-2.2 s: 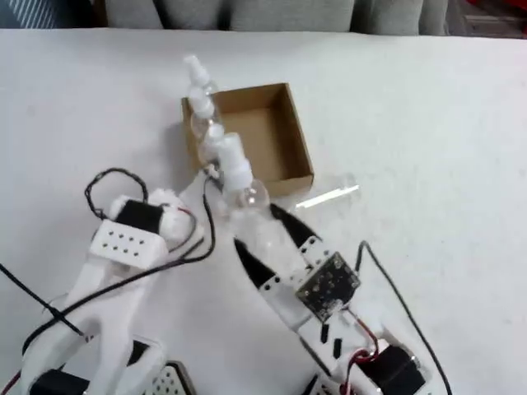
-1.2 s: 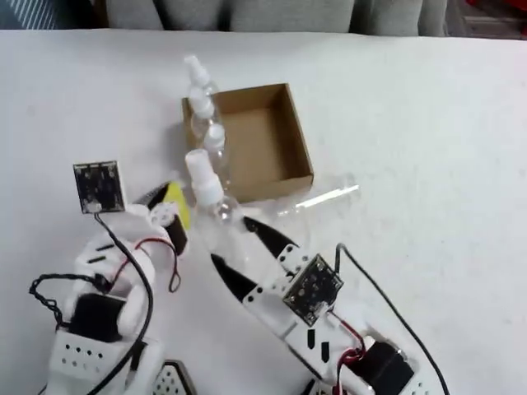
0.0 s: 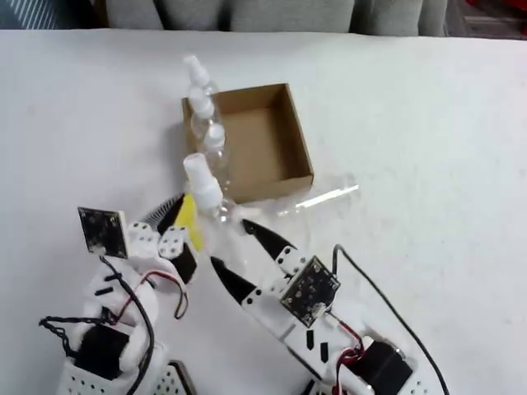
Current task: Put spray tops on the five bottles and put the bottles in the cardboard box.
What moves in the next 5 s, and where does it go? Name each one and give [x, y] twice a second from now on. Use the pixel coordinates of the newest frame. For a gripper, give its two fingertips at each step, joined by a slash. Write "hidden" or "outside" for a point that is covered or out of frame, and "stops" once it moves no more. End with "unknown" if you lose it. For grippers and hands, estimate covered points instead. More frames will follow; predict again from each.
clear bottle with spray top: [223, 223] [249, 209] [256, 210] [255, 212] [265, 213] [271, 222] [345, 207] [398, 198] [413, 200] [405, 201] [401, 206]
left gripper: [184, 193]/[191, 193] [220, 211]/[225, 213] [219, 185]/[225, 186] [222, 156]/[228, 156] [239, 174]/[245, 175] [249, 187]/[254, 188] [241, 189]/[246, 192] [237, 199]/[242, 201] [236, 214]/[241, 217] [236, 216]/[241, 219] [234, 210]/[239, 212]
right gripper: [210, 256]/[242, 219] [234, 235]/[268, 203] [240, 239]/[276, 207] [240, 242]/[274, 211] [245, 238]/[283, 211] [249, 242]/[287, 214] [323, 216]/[366, 204] [374, 204]/[421, 200] [388, 211]/[435, 207] [386, 213]/[428, 215] [383, 220]/[423, 221]

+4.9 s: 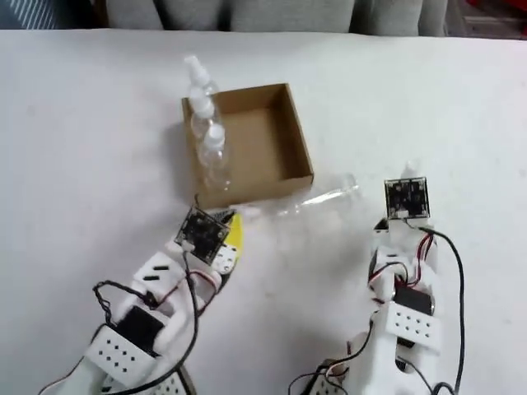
clear bottle with spray top: [401, 206] [403, 210] [410, 214] [412, 215] [411, 214] [411, 214] [411, 214] [411, 214] [406, 210] [403, 207] [403, 200]
right gripper: [383, 219]/[423, 221] [382, 222]/[426, 223] [383, 226]/[435, 224] [383, 227]/[439, 225] [378, 228]/[433, 223] [376, 230]/[432, 225] [375, 228]/[440, 219] [376, 222]/[443, 211] [373, 216]/[434, 202] [379, 208]/[430, 203] [384, 202]/[428, 203]

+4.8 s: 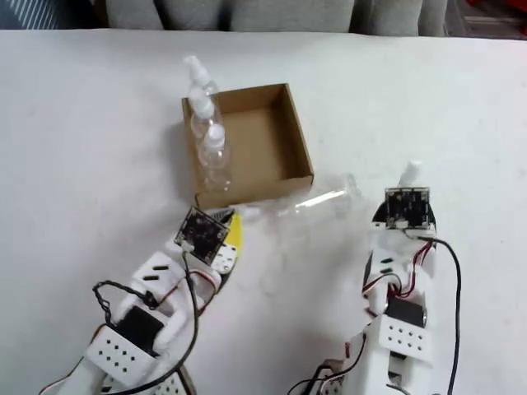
clear bottle with spray top: [402, 205] [392, 189] [358, 175] [328, 160] [309, 138] [291, 114] [273, 90] [267, 91] stops
left gripper: [234, 210]/[239, 211] [234, 210]/[239, 212] [231, 205]/[236, 207] [230, 202]/[235, 203] [223, 199]/[228, 201] [213, 195]/[218, 197] [202, 192]/[208, 193] stops
right gripper: [384, 203]/[429, 205] [369, 194]/[415, 192] [335, 187]/[381, 178] [305, 172]/[351, 158] [287, 147]/[330, 135] [270, 123]/[309, 112] [254, 98]/[289, 90] [250, 102]/[284, 93] [248, 105]/[282, 95] [250, 105]/[283, 95] [253, 104]/[285, 94]

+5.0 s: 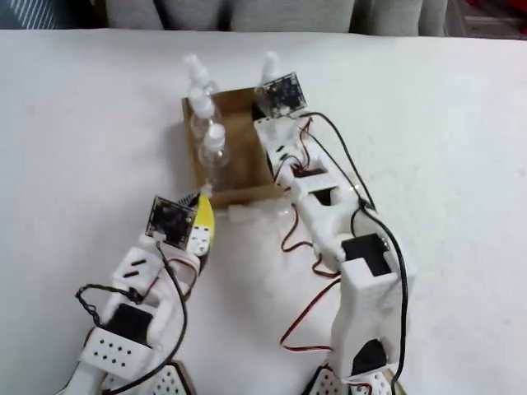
left gripper: [199, 191]/[205, 192] [199, 191]/[205, 192] [199, 191]/[205, 192] [199, 191]/[205, 192] [199, 191]/[205, 192] [199, 191]/[205, 192] [199, 191]/[205, 192] [199, 191]/[205, 192] [197, 191]/[203, 191] [191, 208]/[197, 210] [165, 223]/[171, 225]
right gripper: [253, 104]/[285, 94] [252, 104]/[284, 93] [252, 104]/[285, 93] [252, 104]/[287, 93] [253, 119]/[285, 106] [254, 129]/[284, 115] [256, 129]/[287, 116] [269, 144]/[300, 133] [300, 174]/[330, 164] [331, 203]/[359, 196] [359, 208]/[384, 204]

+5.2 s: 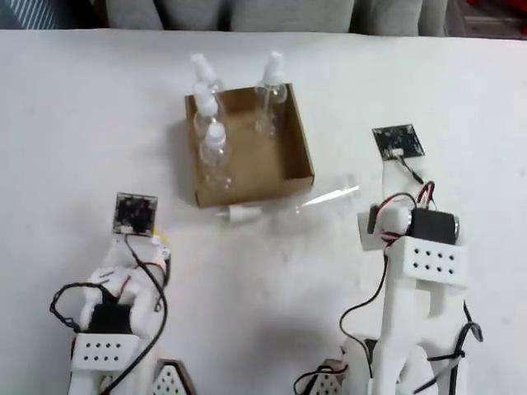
clear bottle without top: [319, 199] [319, 199] [319, 200] [319, 211] [318, 231] [323, 230] [329, 230] stops
right gripper: [372, 204]/[397, 202] [367, 174]/[390, 173] [359, 155]/[380, 155] [344, 189]/[363, 188] [344, 236]/[363, 232] [349, 229]/[370, 224] [354, 222]/[378, 216] [348, 217]/[373, 210] [336, 214]/[362, 206] [324, 211]/[350, 202] [319, 212]/[352, 204]

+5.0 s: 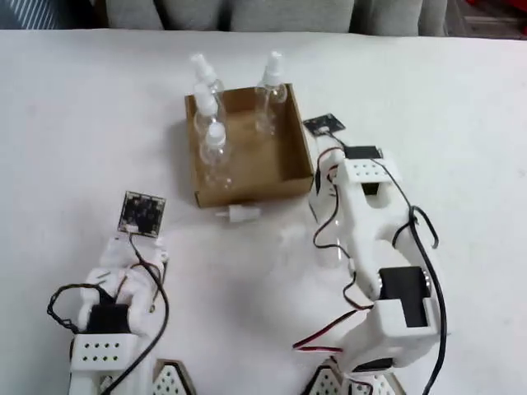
clear bottle without top: [331, 230] [331, 230] [329, 230] [330, 231] [349, 235] stops
white spray top: [237, 213] [237, 213] [237, 213] [237, 213] [237, 213] [237, 213] [237, 213] [239, 221] [242, 234] hidden hidden
left gripper: [152, 232]/[158, 234] [152, 232]/[158, 234] [152, 232]/[158, 234] [152, 232]/[158, 234] [145, 224]/[151, 226] [157, 224]/[163, 226] [167, 211]/[173, 213] [180, 207]/[186, 210] [196, 217]/[201, 220] [208, 232]/[212, 236] [217, 250]/[221, 255]
right gripper: [319, 212]/[352, 204] [317, 209]/[352, 201] [313, 217]/[351, 211] [314, 221]/[348, 217] [337, 225]/[370, 225] stops

